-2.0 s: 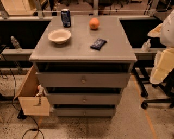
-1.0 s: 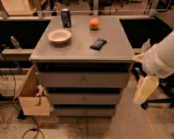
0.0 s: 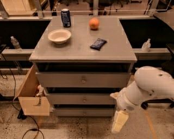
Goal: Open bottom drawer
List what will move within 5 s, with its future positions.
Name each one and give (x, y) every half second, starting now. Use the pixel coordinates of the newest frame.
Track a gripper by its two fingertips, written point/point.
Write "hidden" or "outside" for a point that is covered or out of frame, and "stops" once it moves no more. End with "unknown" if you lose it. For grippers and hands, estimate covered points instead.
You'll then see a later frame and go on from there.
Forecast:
white robot gripper with yellow fingers: (111, 95)/(114, 132) (111, 96)/(114, 132) (105, 100)/(108, 134) (99, 106)/(102, 137) (96, 112)/(98, 138) (96, 112)/(97, 138) (96, 113)/(93, 138) (95, 110)/(91, 135) (92, 109)/(87, 132) (91, 109)/(85, 131) (91, 108)/(84, 129)

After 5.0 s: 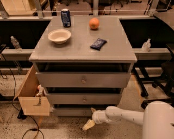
white robot gripper with yellow fingers: (91, 108)/(84, 129) (90, 105)/(83, 125) (89, 105)/(82, 124) (89, 105)/(82, 124) (89, 106)/(82, 125) (90, 106)/(82, 125) (91, 105)/(83, 124) (91, 105)/(83, 124) (91, 105)/(83, 123) (90, 105)/(83, 123) (89, 105)/(83, 121)

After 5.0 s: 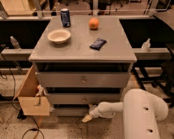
white robot gripper with yellow fingers: (89, 105)/(83, 121) (91, 105)/(85, 123) (93, 105)/(88, 124) (94, 105)/(90, 123) (94, 107)/(91, 119) (94, 108)/(92, 115) (94, 108)/(92, 115) (94, 109)/(92, 115) (94, 109)/(92, 116) stops

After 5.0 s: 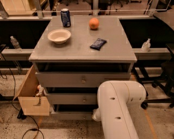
white robot gripper with yellow fingers: (94, 110)/(92, 117) (94, 110)/(92, 117) (94, 111)/(93, 118) (94, 112)/(93, 119) (94, 113)/(93, 119) (94, 114)/(93, 120) (95, 115)/(94, 121) (95, 115)/(94, 121) (95, 115)/(94, 121) (96, 114)/(93, 124) (99, 110)/(92, 131)

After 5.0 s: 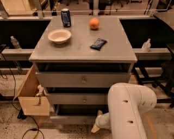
white robot gripper with yellow fingers: (99, 110)/(92, 131) (99, 109)/(92, 132) (98, 108)/(91, 131) (99, 109)/(93, 129) (99, 112)/(94, 125) (98, 113)/(95, 122) (98, 113)/(95, 122) (98, 115)/(95, 125) (98, 116)/(96, 125) stops

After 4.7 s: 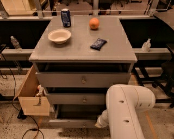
white robot gripper with yellow fingers: (98, 116)/(95, 125) (98, 117)/(96, 126) (98, 118)/(96, 126) (99, 118)/(96, 127) (99, 119)/(96, 127) stops

